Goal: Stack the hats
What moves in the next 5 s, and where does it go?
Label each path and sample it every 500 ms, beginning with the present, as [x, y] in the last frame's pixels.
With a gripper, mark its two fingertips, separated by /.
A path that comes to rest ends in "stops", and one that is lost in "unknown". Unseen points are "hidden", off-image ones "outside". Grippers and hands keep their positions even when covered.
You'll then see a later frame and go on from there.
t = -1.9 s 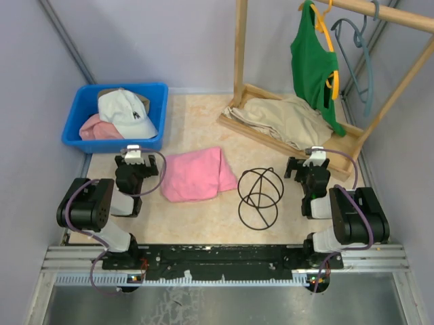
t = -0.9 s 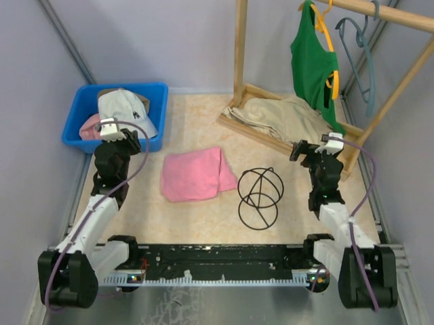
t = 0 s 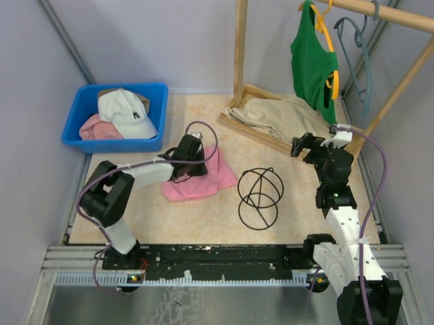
pink folded cloth: [197, 175] [163, 185] [156, 186] [143, 185] [128, 183] stops
wooden clothes rack with garments and hangers: [314, 88] [314, 88] [314, 88] [314, 88] [314, 88] [314, 88] [314, 88] [314, 88] [314, 88] [315, 89] [318, 96]
robot's left gripper: [206, 171]/[206, 171] [170, 184]/[170, 184] [145, 180]/[145, 180] [137, 188]/[137, 188] [119, 186]/[119, 186] [130, 171]/[130, 171] [175, 151]/[178, 150] [199, 135]/[202, 134] [209, 128]/[212, 127] [215, 127]/[217, 126] [217, 124]/[220, 123]
robot's right gripper: [295, 138]/[319, 142] [293, 138]/[316, 141] [290, 138]/[313, 141] [291, 138]/[314, 142] [283, 144]/[304, 146] [281, 146]/[302, 150] [312, 148]/[312, 148] [332, 164]/[332, 164] [334, 161]/[334, 161] [324, 162]/[324, 162] [298, 167]/[298, 167]

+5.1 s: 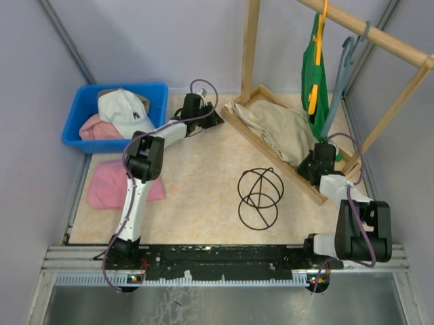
wooden clothes rack with garments and hangers: [319, 99] [324, 100] [328, 100] [328, 100] [328, 100] [329, 100] [330, 100] [333, 100] [350, 102] [365, 104] [365, 104]
robot's left gripper: [220, 123]/[223, 122] [231, 115]/[236, 114] [231, 123]/[236, 122] [190, 120]/[195, 119] [184, 124]/[189, 123] [185, 125]/[190, 124] [184, 123]/[188, 122] [182, 120]/[187, 120] [179, 120]/[184, 119] [177, 121]/[182, 120] [198, 163]/[204, 163]
robot's right gripper: [297, 170]/[297, 170] [300, 173]/[300, 173] [277, 173]/[277, 173] [256, 152]/[256, 152] [256, 140]/[257, 140] [253, 136]/[253, 136] [248, 131]/[249, 131] [252, 132]/[252, 132] [291, 120]/[292, 120] [301, 127]/[301, 127] [287, 141]/[294, 142]

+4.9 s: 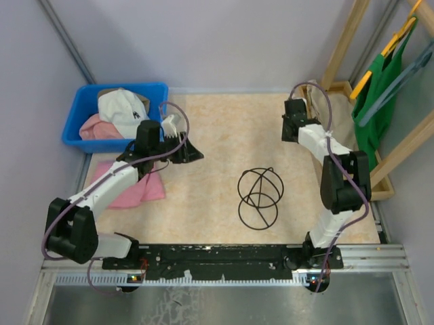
black wire hat stand: [260, 198] [260, 198] [260, 198] [258, 198] [252, 194] [246, 185] [240, 174] stops
blue plastic bin: [117, 118] [117, 118] [117, 118] [117, 118] [117, 118] [117, 118] [117, 118] [117, 118] [117, 118] [118, 118] [143, 106]
white baseball cap: [127, 114] [127, 114] [127, 114] [127, 114] [127, 114] [127, 114] [127, 114] [127, 114] [127, 114] [127, 114] [150, 101]
pink baseball cap: [111, 127] [111, 127] [111, 127] [111, 127] [111, 127] [111, 127] [111, 127] [111, 127] [111, 127] [111, 127] [135, 114]
tan baseball cap: [123, 102] [123, 102] [123, 102] [123, 102] [123, 102] [123, 102] [123, 102] [123, 102] [123, 102] [123, 102] [145, 91]
robot's left gripper: [197, 156]/[203, 156] [216, 198]/[221, 197] [239, 210]/[239, 210] [246, 204]/[246, 204] [243, 201]/[243, 201] [238, 185]/[238, 185] [230, 173]/[230, 173] [203, 168]/[207, 167] [159, 121]/[172, 118] [156, 130]/[165, 130] [181, 116]/[184, 116]
robot's right gripper: [287, 138]/[292, 139] [287, 165]/[288, 165] [272, 191]/[273, 192] [261, 199]/[262, 199] [251, 193]/[251, 193] [245, 180]/[245, 180] [241, 174]/[242, 174] [247, 166]/[255, 168] [250, 161]/[259, 164] [258, 157]/[266, 160] [262, 158]/[271, 161]

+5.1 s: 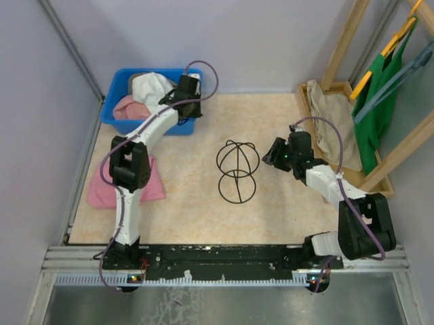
blue plastic bin: [153, 102] [174, 102] stops
white baseball cap: [159, 96] [184, 97] [184, 97] [184, 98] [186, 96] [195, 83] [204, 70] [205, 64] [208, 66] [213, 70] [213, 77]
pink baseball cap: [144, 109] [167, 109] stops
tan baseball cap: [153, 87] [174, 87] stops
robot's left gripper: [196, 114]/[199, 114] [216, 111]/[223, 110] [188, 91]/[199, 90] [152, 88]/[165, 86] [164, 94]/[167, 93] [168, 70]/[168, 70] [189, 50]/[189, 50] [198, 39]/[198, 39] [204, 43]/[204, 43] [208, 47]/[208, 47] [208, 54]/[208, 54]
robot's right gripper: [263, 159]/[272, 162] [265, 159]/[274, 162] [265, 160]/[274, 163] [264, 160]/[276, 164] [265, 162]/[277, 166] [269, 158]/[281, 161] [268, 132]/[277, 134] [250, 118]/[248, 124] [241, 120]/[232, 129] [236, 118]/[227, 128] [231, 110]/[225, 115]

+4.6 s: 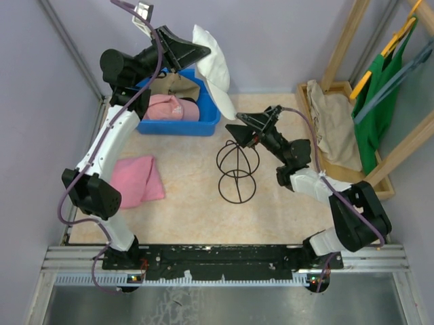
black wire hat stand: [238, 171] [238, 171] [238, 171] [238, 171] [238, 171] [237, 171] [236, 169] [235, 165] [235, 163] stops
white baseball cap: [214, 71] [213, 79] [213, 94] [219, 120] [233, 138] [241, 151] [242, 159] [242, 161] [238, 160] stops
robot's left gripper: [209, 48]/[209, 48] [207, 58]/[207, 58] [191, 74]/[193, 76] [158, 95]/[172, 94] [159, 115]/[173, 112] [170, 130]/[181, 128] [177, 136]/[186, 134] [185, 143]/[194, 140] [196, 147]/[204, 145] [201, 147]/[209, 145] [198, 164]/[205, 162]
robot's right gripper: [236, 114]/[226, 124] [229, 110]/[226, 113] [233, 123]/[233, 123] [246, 141]/[245, 141] [250, 152]/[250, 153] [262, 172]/[262, 173] [263, 183]/[263, 183] [265, 180]/[265, 180] [268, 174]/[276, 181] [272, 174]/[282, 181] [275, 179]/[283, 185]

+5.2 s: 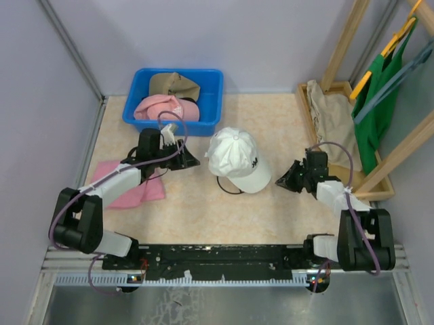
black wire hat stand: [235, 162] [233, 161] [226, 159] [222, 158] [220, 158] [220, 158] [219, 157] [216, 156] stops
white baseball cap: [238, 160] [235, 158] [227, 153] [223, 151] [222, 152] [221, 153] [221, 153] [219, 153] [220, 150] [215, 150] [215, 150]
robot's left gripper: [193, 164]/[199, 163] [192, 175]/[194, 173] [197, 172]/[198, 171] [192, 172]/[194, 170] [194, 171]/[195, 169] [181, 156]/[184, 154] [178, 156]/[181, 154] [176, 156]/[179, 153] [174, 155]/[177, 153] [166, 146]/[172, 142] [141, 92]/[159, 89]
robot's right gripper: [277, 182]/[277, 182] [259, 177]/[260, 177] [247, 170]/[248, 170] [248, 167]/[252, 171] [262, 171]/[269, 178] [254, 165]/[259, 172] [248, 165]/[249, 171] [249, 166]/[249, 166] [256, 155]/[256, 155] [257, 159]/[265, 168] [262, 158]/[272, 167]

